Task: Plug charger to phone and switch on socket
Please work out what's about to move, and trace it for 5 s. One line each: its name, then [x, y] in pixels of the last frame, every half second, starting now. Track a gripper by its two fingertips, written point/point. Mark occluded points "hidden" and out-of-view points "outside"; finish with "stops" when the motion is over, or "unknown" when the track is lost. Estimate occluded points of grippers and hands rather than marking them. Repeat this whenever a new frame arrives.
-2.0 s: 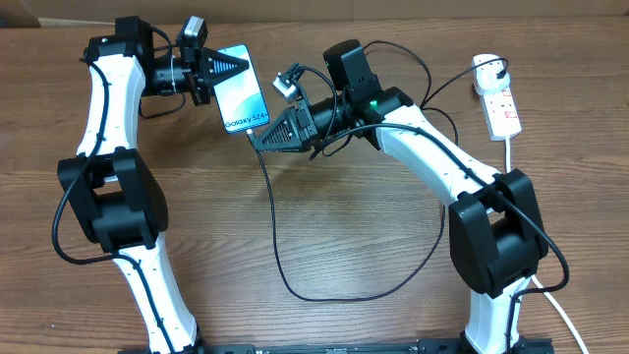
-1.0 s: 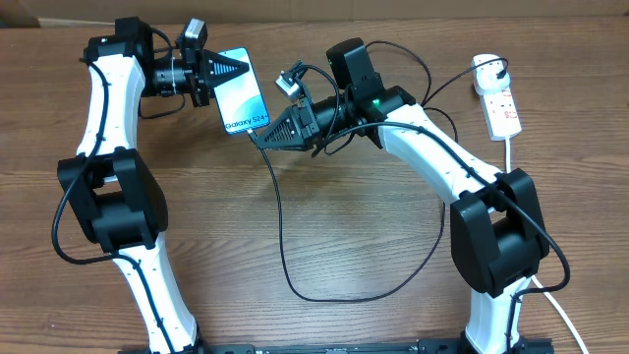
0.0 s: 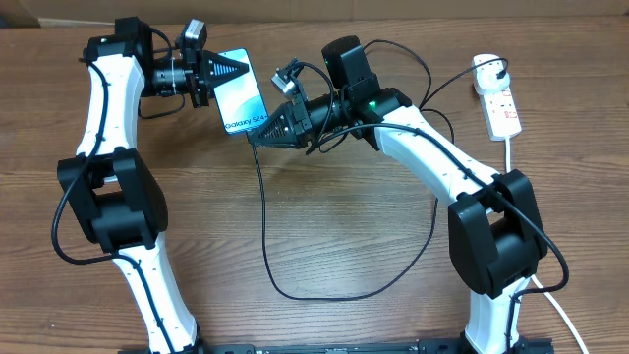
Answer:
blue-screen Galaxy smartphone: [240, 91] [243, 95] [244, 102] [255, 134] [261, 135] [261, 139] [261, 142] [260, 146] [261, 148] [266, 150] [269, 150]
black charger cable: [371, 170] [372, 172] [371, 175] [370, 186] stops
robot's left gripper: [249, 71]/[249, 71] [249, 72]/[249, 72] [250, 86]/[250, 86] [268, 120]/[268, 120] [274, 121]/[274, 121] [275, 129]/[275, 129] [272, 131]/[272, 131] [268, 133]/[271, 132] [262, 135]/[271, 132] [254, 137]/[266, 133] [240, 138]/[253, 134]
robot's right gripper: [256, 140]/[256, 140] [255, 137]/[257, 140] [279, 126]/[287, 133] [334, 135]/[349, 142] [340, 140]/[357, 144] stops

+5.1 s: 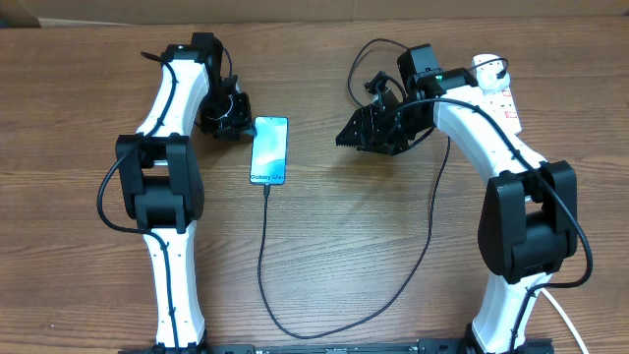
robot's left gripper: [239, 139]/[252, 135] [209, 91]/[224, 87] [155, 40]/[208, 29] [139, 31]/[198, 19] stops
robot's right gripper: [340, 142]/[357, 146] [357, 118]/[375, 122] [454, 82]/[482, 94] [510, 75]/[548, 95] [528, 86]/[561, 111] [523, 84]/[552, 110] [516, 91]/[547, 113] [508, 93]/[540, 113] stops

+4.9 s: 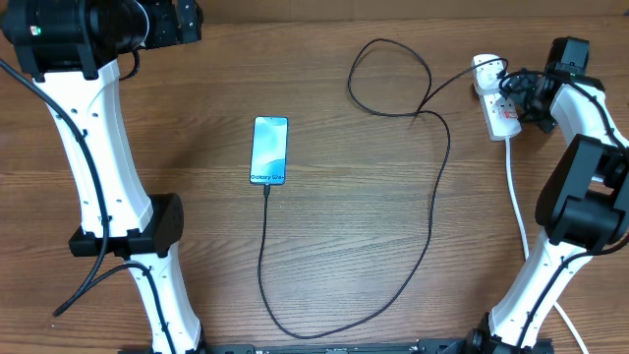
robot's right gripper: [509, 91]/[538, 114] [508, 92]/[537, 114] [505, 93]/[540, 117] [513, 80]/[552, 106] [539, 85]/[590, 117] [549, 152]/[607, 190] [542, 121]/[604, 149] [495, 142]/[560, 140] [457, 187]/[511, 179] [443, 198]/[493, 192] [442, 200]/[491, 194]

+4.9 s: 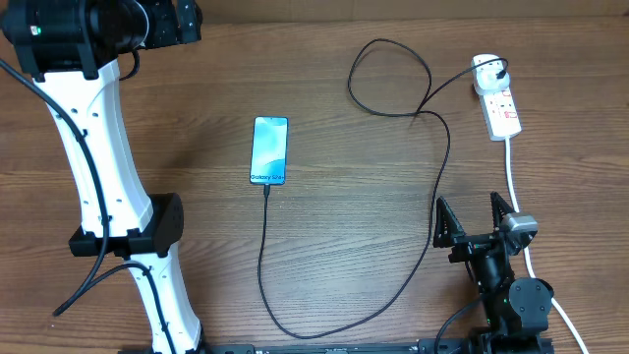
robot's left gripper: [139, 31]/[197, 19] [139, 31]/[197, 19] [133, 56]/[191, 45] [126, 74]/[189, 68] [147, 155]/[210, 162] [169, 189]/[226, 200] [176, 199]/[231, 211] stops

